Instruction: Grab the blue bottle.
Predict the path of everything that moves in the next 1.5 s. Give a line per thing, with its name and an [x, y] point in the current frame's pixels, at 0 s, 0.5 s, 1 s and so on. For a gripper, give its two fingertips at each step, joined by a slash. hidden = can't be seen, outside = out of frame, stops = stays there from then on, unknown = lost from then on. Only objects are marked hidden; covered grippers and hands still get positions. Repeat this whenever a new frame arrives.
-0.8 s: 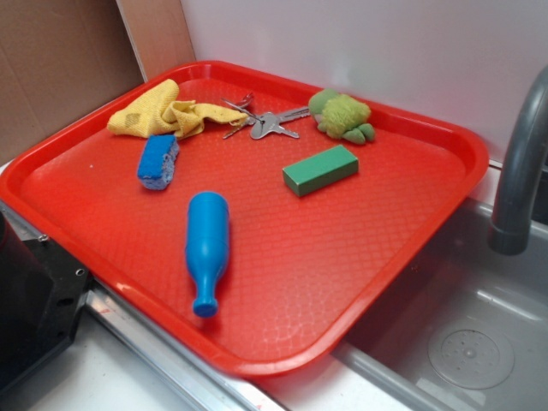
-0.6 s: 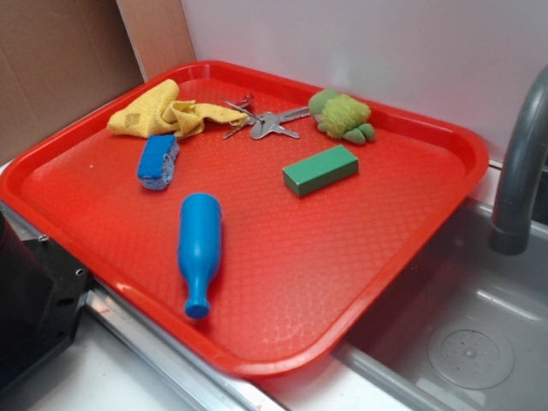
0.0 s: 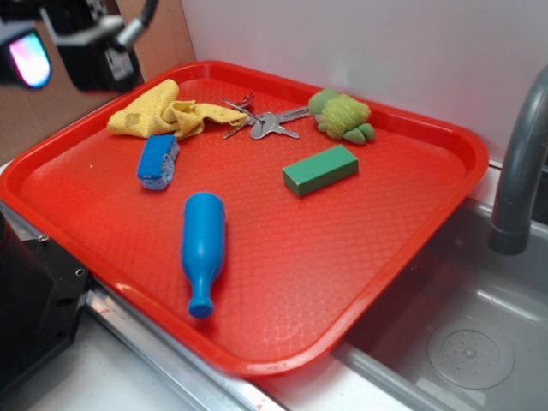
robot's right gripper: [49, 84]/[117, 84] [130, 188]/[205, 183] [174, 212]/[246, 214] [201, 224]/[268, 230]

